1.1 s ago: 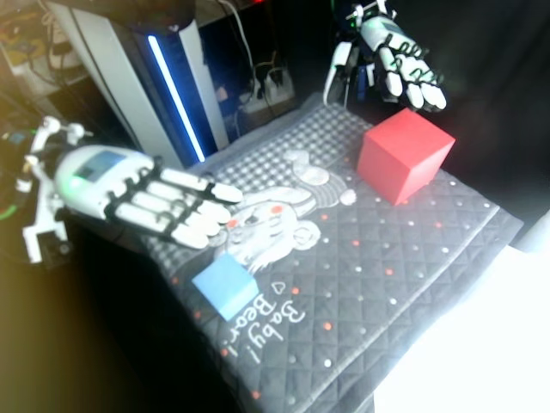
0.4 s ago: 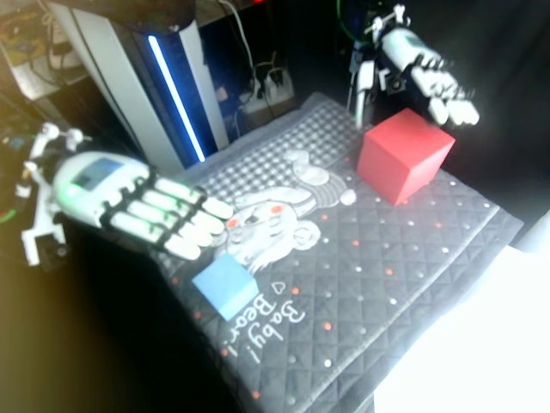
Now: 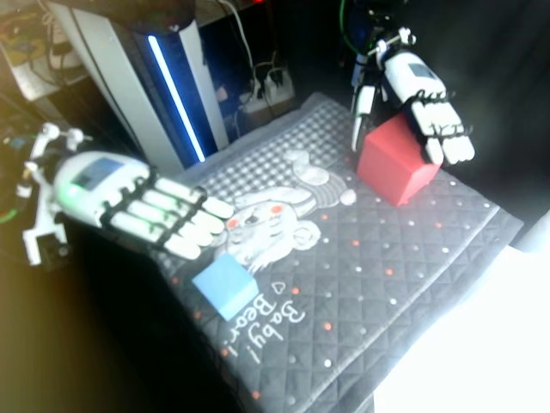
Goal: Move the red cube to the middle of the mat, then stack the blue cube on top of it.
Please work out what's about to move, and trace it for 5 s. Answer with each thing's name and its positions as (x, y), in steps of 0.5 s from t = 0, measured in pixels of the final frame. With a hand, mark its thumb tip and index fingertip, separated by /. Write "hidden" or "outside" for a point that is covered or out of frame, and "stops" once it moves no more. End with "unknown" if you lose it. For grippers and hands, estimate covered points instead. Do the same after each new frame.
red cube: (404, 157) (402, 149) (397, 142) (375, 147) (340, 169) (313, 180) stops
blue cube: (225, 286) (225, 286) (225, 286) (225, 286) (225, 286) (225, 286) (225, 286) (225, 286) (225, 281) (231, 244) (262, 170)
left robot hand: (174, 199)/(231, 213) (171, 201)/(228, 217) (171, 201)/(229, 217) (171, 202)/(228, 219) (170, 204)/(227, 222) (167, 210)/(224, 229) (158, 227)/(219, 256) (176, 249)/(242, 291) (205, 257)/(272, 296) (216, 226)/(272, 249) (249, 154)/(301, 156)
right robot hand: (354, 149)/(437, 162) (354, 148)/(412, 170) (351, 142)/(400, 149) (325, 139)/(370, 144) (289, 150)/(330, 169) (275, 150)/(330, 187) (290, 108)/(368, 123) (326, 89)/(424, 71) (347, 88)/(461, 63) (353, 86)/(467, 65) (359, 86)/(473, 67)

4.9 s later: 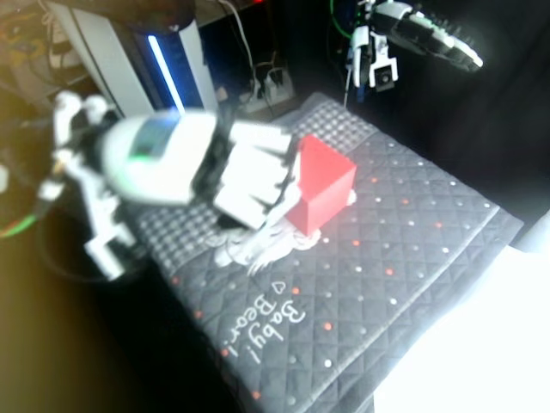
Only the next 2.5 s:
blue cube: (253, 181) (294, 129) (300, 138) (308, 149) stops
left robot hand: (241, 163)/(294, 169) (280, 114)/(332, 104) (285, 123)/(341, 114) (290, 128)/(363, 120) (284, 120)/(361, 113) (201, 144)/(276, 142)
right robot hand: (357, 86)/(471, 66) (367, 88)/(480, 69) (369, 89)/(481, 71) (372, 89)/(480, 76) (373, 89)/(481, 74) (367, 71)/(480, 58)

